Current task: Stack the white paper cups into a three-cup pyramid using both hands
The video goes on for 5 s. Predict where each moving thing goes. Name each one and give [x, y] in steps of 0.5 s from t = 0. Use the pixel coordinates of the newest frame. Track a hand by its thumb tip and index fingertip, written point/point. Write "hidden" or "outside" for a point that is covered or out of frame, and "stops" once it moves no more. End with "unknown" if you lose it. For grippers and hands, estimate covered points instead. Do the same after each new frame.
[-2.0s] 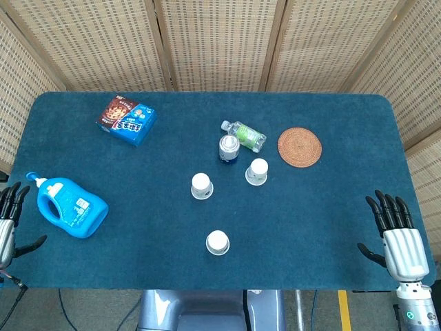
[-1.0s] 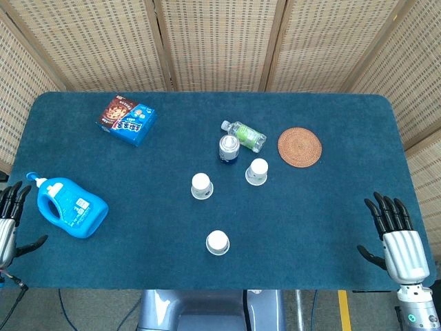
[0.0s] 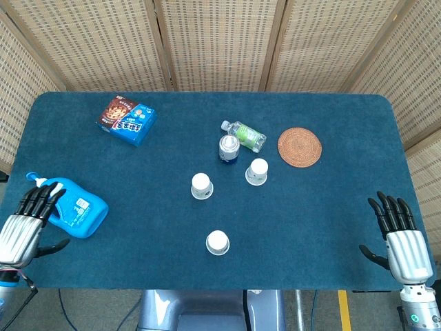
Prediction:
white paper cup: [218, 243] [218, 243] [218, 243] [218, 243] [218, 243] [218, 243] [216, 243] [214, 220] [226, 199] [228, 192] [225, 187]
left robot hand: [69, 240]/[65, 190] [114, 247]/[131, 201] [145, 251]/[172, 211] [168, 250]/[199, 215] [189, 252]/[220, 221] [204, 255]/[231, 229] [203, 251]/[226, 227] [200, 228]/[221, 201] [213, 208]/[232, 180] [217, 201]/[234, 173] [215, 194]/[229, 169]
right robot hand: [360, 246]/[369, 199] [364, 244]/[374, 197] [367, 242]/[379, 195] [369, 241]/[382, 193] [375, 239]/[391, 191] [382, 237]/[402, 188] [381, 239]/[400, 189] stops

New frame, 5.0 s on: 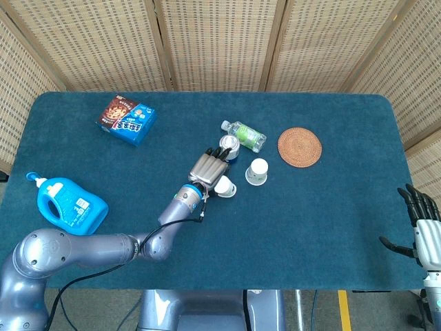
left robot hand: [215, 194]/[229, 169] [216, 191]/[230, 161] [215, 194]/[232, 158] [184, 192]/[201, 150] [101, 214]/[106, 166] [61, 241]/[59, 194] [53, 243]/[49, 196] [49, 240]/[44, 193] stops
right robot hand: [380, 237]/[398, 188] [380, 237]/[398, 188] [379, 238]/[397, 189] [378, 241]/[397, 192] [376, 241]/[393, 192] [372, 236]/[388, 186] [349, 211]/[356, 160] [305, 181]/[296, 136] [279, 175]/[267, 134] [270, 177]/[258, 139] [267, 180]/[255, 144]

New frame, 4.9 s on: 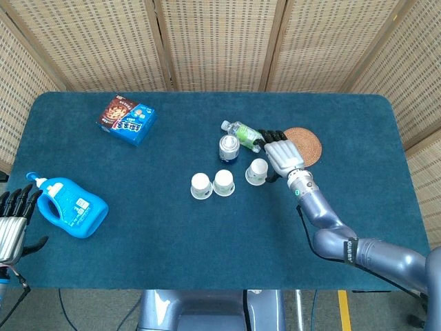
white paper cup: [257, 172] [257, 172] [257, 174] [258, 172] [254, 171] [237, 174] [223, 175] [217, 177] stops
right robot hand: [266, 179]/[254, 143] [269, 183]/[258, 150] [265, 183]/[257, 154] [264, 180]/[257, 154] [261, 180]/[254, 153] [244, 183]/[234, 155] [229, 184]/[219, 156] [223, 185]/[213, 159] [222, 185]/[211, 157] [226, 187]/[209, 150] [247, 188]/[228, 145]

